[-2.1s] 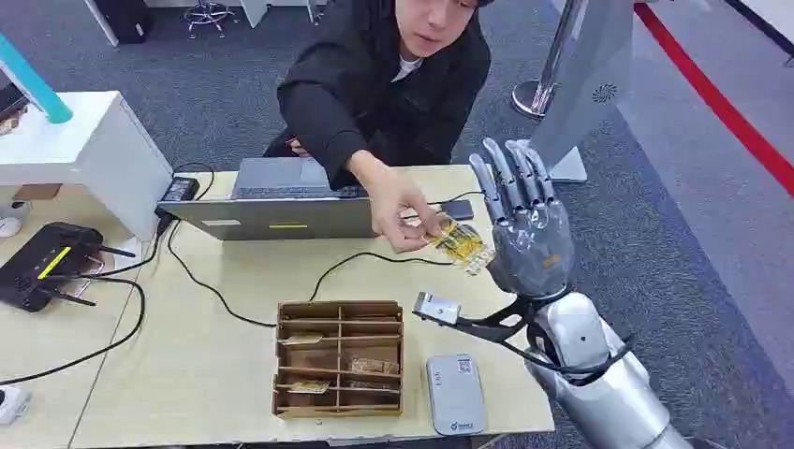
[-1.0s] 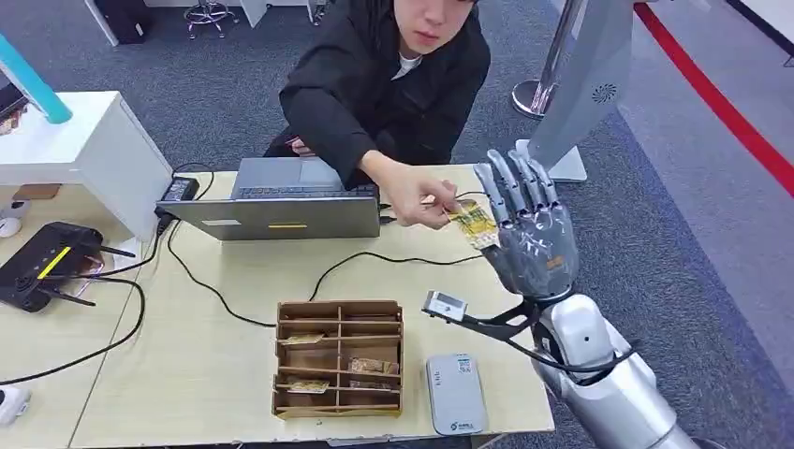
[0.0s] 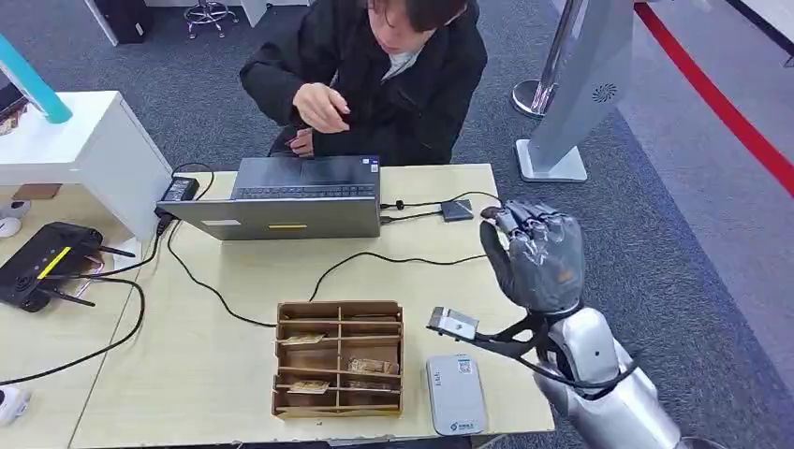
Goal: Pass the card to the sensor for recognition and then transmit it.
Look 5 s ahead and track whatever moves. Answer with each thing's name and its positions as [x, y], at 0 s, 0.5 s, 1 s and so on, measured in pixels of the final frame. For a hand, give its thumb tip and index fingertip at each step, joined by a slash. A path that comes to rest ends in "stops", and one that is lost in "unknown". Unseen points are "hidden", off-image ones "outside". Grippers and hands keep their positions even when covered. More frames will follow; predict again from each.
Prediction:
yellow picture card: [499, 224] [484, 253] [472, 304] [466, 341] [462, 350] [459, 360] [461, 369] [464, 377] stops
robot hand: [485, 226]/[488, 213] [483, 257]/[489, 242] [472, 309]/[484, 290] [464, 344]/[479, 324] [460, 355]/[474, 332] [455, 365]/[469, 341] [457, 374]/[470, 350] [461, 382]/[472, 359] stops
human hand on the left: [347, 110]/[345, 127] [325, 147]/[313, 163] [323, 147]/[310, 163] [310, 134]/[291, 144] [294, 133]/[276, 146] [279, 132]/[261, 148] [267, 132]/[253, 150] [256, 133]/[247, 151] [242, 133]/[232, 153] [233, 133]/[225, 152] [243, 131]/[235, 149]
human hand on the right: [299, 133]/[290, 144] outside outside [294, 146]/[286, 155] [286, 141]/[279, 153] [278, 137]/[271, 151] [270, 136]/[262, 151] [262, 136]/[252, 151] [248, 137]/[239, 153] [239, 135]/[233, 152] [248, 131]/[242, 148]

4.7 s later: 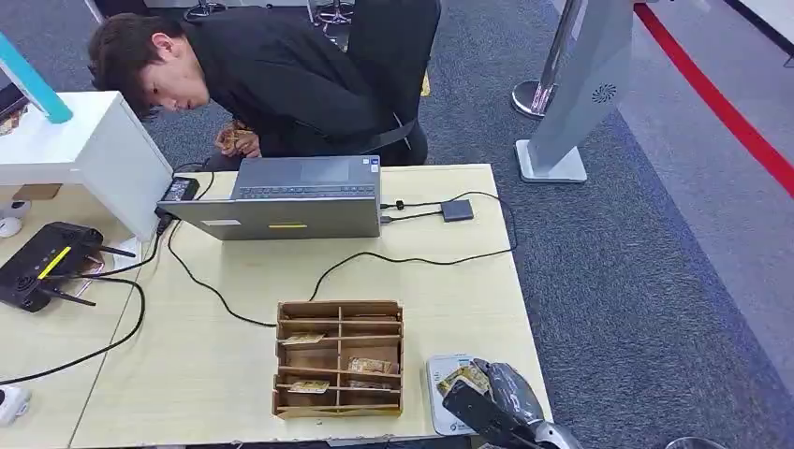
yellow picture card: [466, 382] [472, 374] [477, 365] [482, 352] [483, 320] [484, 288] [479, 232] [470, 216] [454, 189] [396, 153] [338, 118]
robot hand: [462, 386]/[473, 363] [466, 379]/[477, 357] [471, 372]/[482, 350] [476, 359]/[486, 338] [478, 326]/[488, 306] [480, 293]/[490, 275] [476, 237]/[490, 217] [468, 221]/[483, 201] [449, 193]/[471, 176] [423, 217]/[450, 163] [397, 240]/[429, 150]
human hand on the left: [232, 133]/[225, 151] [251, 131]/[242, 147] [269, 128]/[259, 143] [285, 126]/[275, 140] [288, 125]/[283, 138] [290, 124]/[291, 136] [303, 93]/[301, 112] [402, 159]/[377, 175] [437, 174]/[444, 224] [384, 140]/[387, 176] [331, 106]/[331, 127]
human hand on the right: [238, 134]/[233, 150] [254, 129]/[247, 147] [269, 124]/[262, 144] [284, 120]/[276, 141] [299, 119]/[291, 140] [313, 118]/[306, 139] [308, 120]/[301, 141] [293, 139]/[289, 148] [298, 131]/[290, 150] [295, 134]/[289, 150] [292, 136]/[287, 149]

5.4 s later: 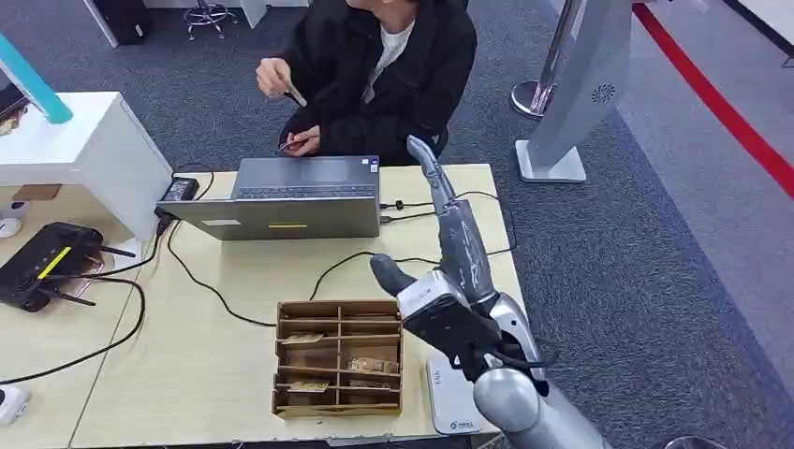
yellow picture card: [292, 89] [280, 120] [279, 129] [278, 138] [278, 138] [278, 138] [280, 141] stops
robot hand: [376, 259]/[412, 139] [330, 325]/[292, 184] [309, 341]/[252, 201] [312, 360]/[255, 226] [360, 399]/[342, 267] [408, 438]/[428, 309] [404, 432]/[404, 323] [400, 426]/[380, 337] [396, 420]/[356, 351] [393, 426]/[350, 359] [398, 430]/[355, 361]
human hand on the left: [289, 79]/[285, 88] [281, 113]/[271, 119] [280, 124]/[270, 130] [280, 133]/[270, 139] [280, 132]/[270, 140] [279, 131]/[270, 140] [282, 133]/[271, 145] [284, 135]/[272, 149] stops
human hand on the right: [290, 138]/[285, 149] [284, 122]/[278, 130] [281, 128]/[276, 135] [283, 137]/[277, 143] [283, 137]/[280, 145] [283, 138]/[282, 146] [286, 138]/[284, 149] [290, 139]/[287, 151] stops

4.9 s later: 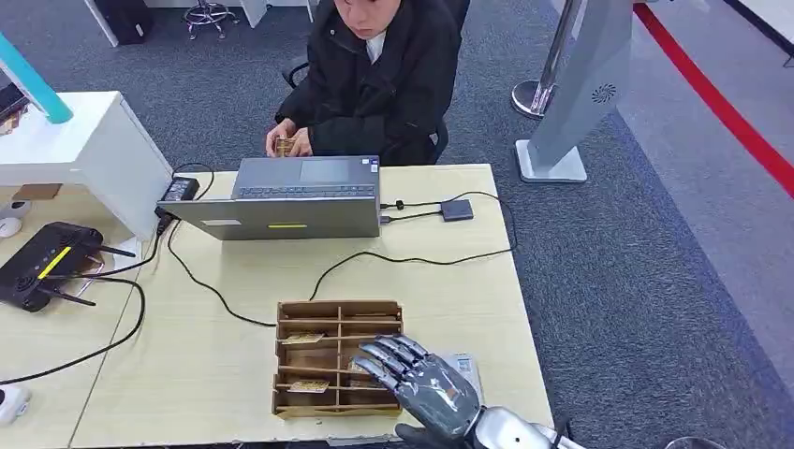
robot hand: [398, 429]/[354, 361] [398, 431]/[359, 360] [397, 428]/[361, 355] [397, 425]/[360, 350] [395, 423]/[360, 350] [392, 422]/[359, 350] [385, 424]/[353, 352] [378, 425]/[347, 357] [377, 420]/[349, 360] [378, 412]/[358, 366] [378, 403]/[367, 373]

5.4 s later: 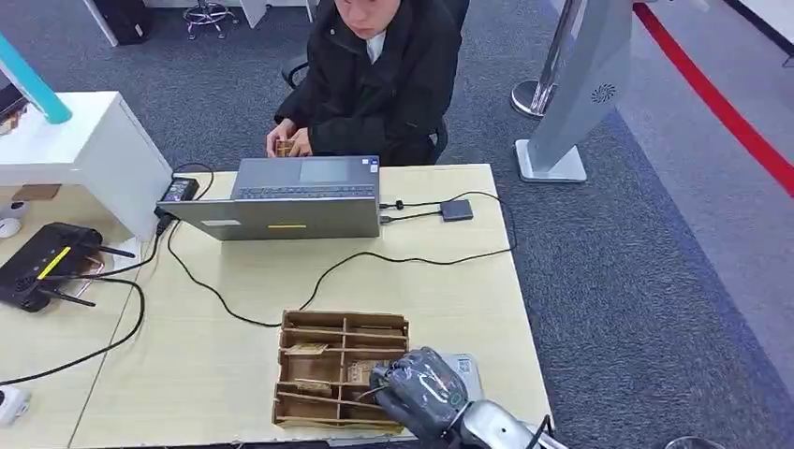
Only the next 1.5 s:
brown picture card: [378, 391] [376, 366] [379, 331] [406, 258]
brown divided organizer box: [342, 371] [343, 368] [347, 364] [361, 357]
robot hand: [378, 396]/[375, 378] [387, 370]/[380, 354] [399, 335]/[390, 321] [426, 262]/[418, 251]
human hand on the left: [285, 134]/[270, 153] [278, 128]/[265, 144] [280, 118]/[269, 132] [323, 86]/[314, 104]
human hand on the right: [293, 138]/[289, 154] [293, 138]/[289, 153] [295, 136]/[291, 151] [303, 128]/[299, 141]

